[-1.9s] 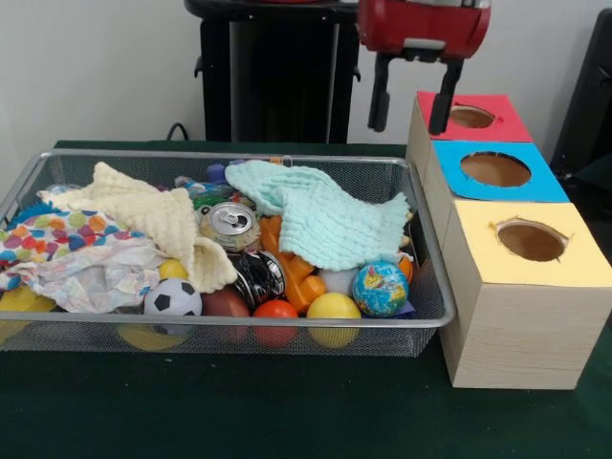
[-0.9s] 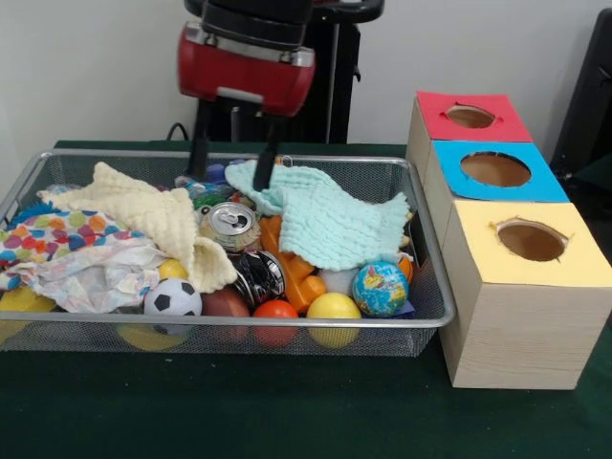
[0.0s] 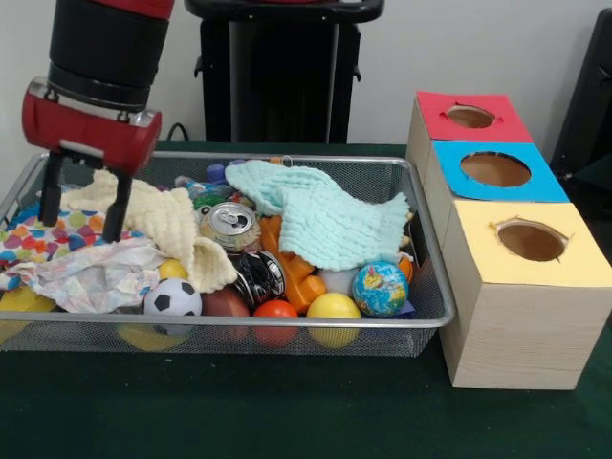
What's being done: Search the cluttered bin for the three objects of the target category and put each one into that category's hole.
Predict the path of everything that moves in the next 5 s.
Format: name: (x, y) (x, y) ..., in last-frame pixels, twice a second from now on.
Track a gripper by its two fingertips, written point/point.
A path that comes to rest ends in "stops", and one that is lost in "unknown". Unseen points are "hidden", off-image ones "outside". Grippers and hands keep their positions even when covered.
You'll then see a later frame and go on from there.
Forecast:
gripper: (92, 240)/(45, 228) (94, 279)/(48, 268) (131, 301)/(89, 293) (160, 308)/(119, 300) (142, 267)/(100, 257) (91, 233)/(46, 218) (61, 247)/(20, 233) (64, 256)/(27, 244) (62, 260)/(28, 248) (44, 267)/(44, 267) (59, 253)/(59, 253)

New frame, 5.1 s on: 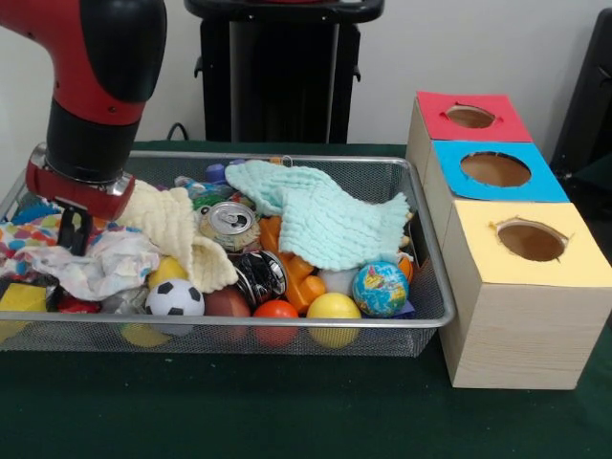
polka-dot tissue paper: (78, 253) (84, 241) (85, 244) (83, 251) (86, 253) (87, 251) (86, 251) (85, 254) stops
black soda can: hidden (73, 263) (72, 269) (67, 284) (65, 288) (66, 287) (67, 288) (60, 292) stops
gripper: (56, 256)/(56, 256) (76, 241)/(76, 241) (84, 232)/(84, 232) (102, 237)/(66, 226) (107, 248)/(71, 237) (125, 266)/(91, 256) (126, 270)/(92, 261) (120, 264)/(86, 254) (99, 252)/(89, 249) (110, 252)/(110, 252) (135, 262)/(101, 253)

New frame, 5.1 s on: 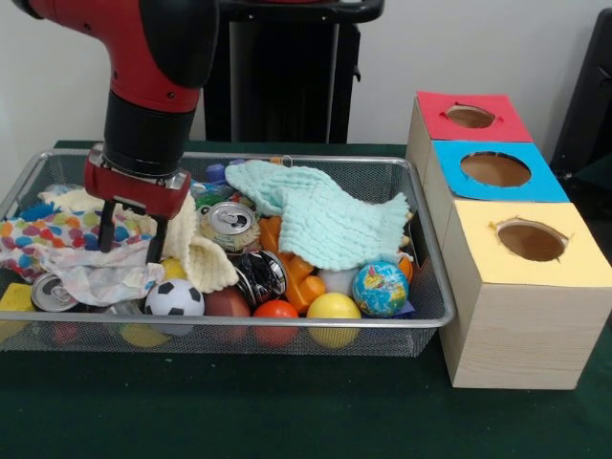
polka-dot tissue paper: (82, 255) (81, 254) (74, 255) (76, 258) (75, 248) (73, 229) (88, 182) (122, 132) (237, 100) (342, 102) (476, 104)
gripper: (125, 259)/(105, 253) (139, 260)/(104, 250) (128, 265)/(94, 254) (121, 279)/(87, 267) (111, 277)/(105, 275) (109, 268)/(109, 268) (108, 222)/(108, 222) (128, 170)/(128, 170) (181, 117)/(181, 117) (303, 87)/(303, 87) (415, 91)/(415, 91)

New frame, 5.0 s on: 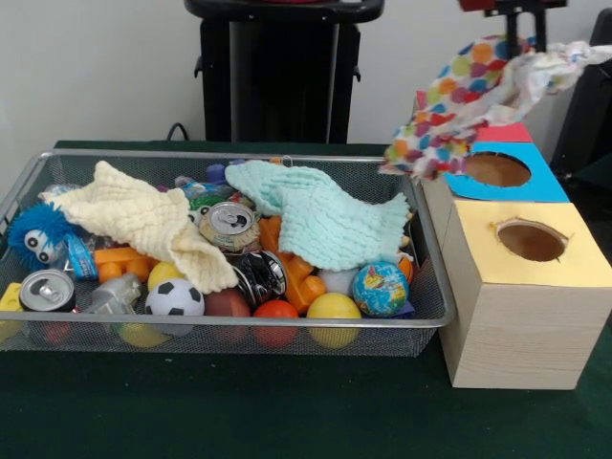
polka-dot tissue paper: (476, 104) (567, 119) (557, 157) (536, 181) (504, 216) (488, 240) (491, 246) (520, 211) (514, 213) (506, 219) (505, 210)
gripper: (509, 87)/(509, 87) (608, 93)/(608, 93) (606, 155)/(606, 155) (571, 181)/(571, 181) (534, 229)/(534, 229) (503, 267)/(503, 267) (525, 255)/(525, 255) (550, 223)/(550, 223) (548, 226)/(548, 226) (561, 242)/(518, 233) (561, 232)/(519, 223)

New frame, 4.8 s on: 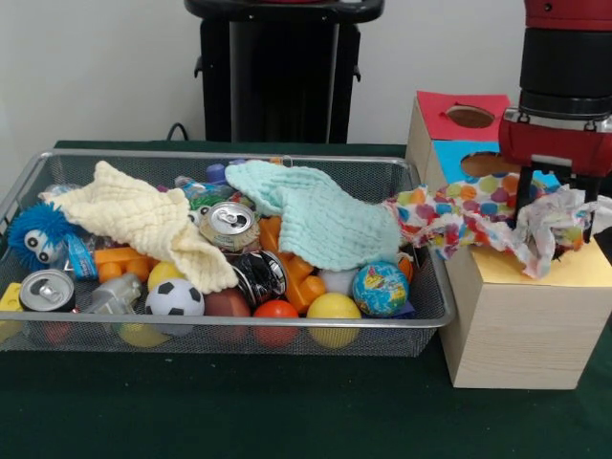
polka-dot tissue paper: (503, 222) (511, 182) (528, 175) (530, 213) (525, 230) (531, 229) (529, 218) (526, 216) (524, 215) (534, 234) (534, 239)
gripper: (562, 240)/(519, 231) (560, 207)/(520, 197) (588, 170)/(546, 163) (607, 205)/(557, 200) (604, 217)/(551, 212) outside/(562, 208) (598, 185)/(552, 177) (577, 177)/(533, 167) (582, 175)/(535, 165) (575, 103)/(526, 91) (588, 44)/(537, 33)

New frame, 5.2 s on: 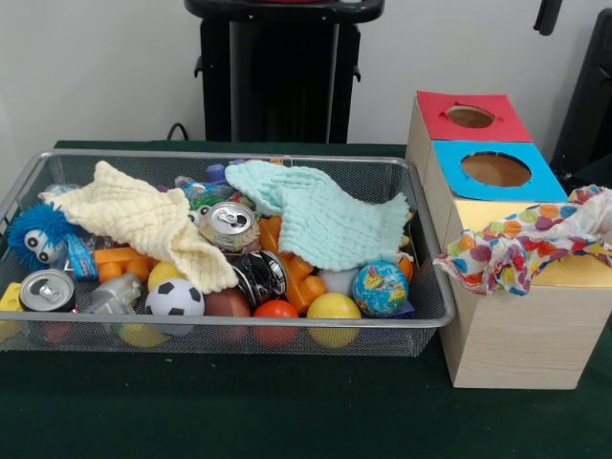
gripper: (594, 41)/(542, 29) (598, 44)/(577, 40) (607, 52)/(607, 52) (593, 85)/(593, 85) (589, 118)/(589, 118) (589, 159)/(589, 159) (571, 184)/(571, 184) (548, 203)/(548, 203) (520, 231)/(520, 231) (515, 243)/(515, 243) (524, 236)/(524, 236)

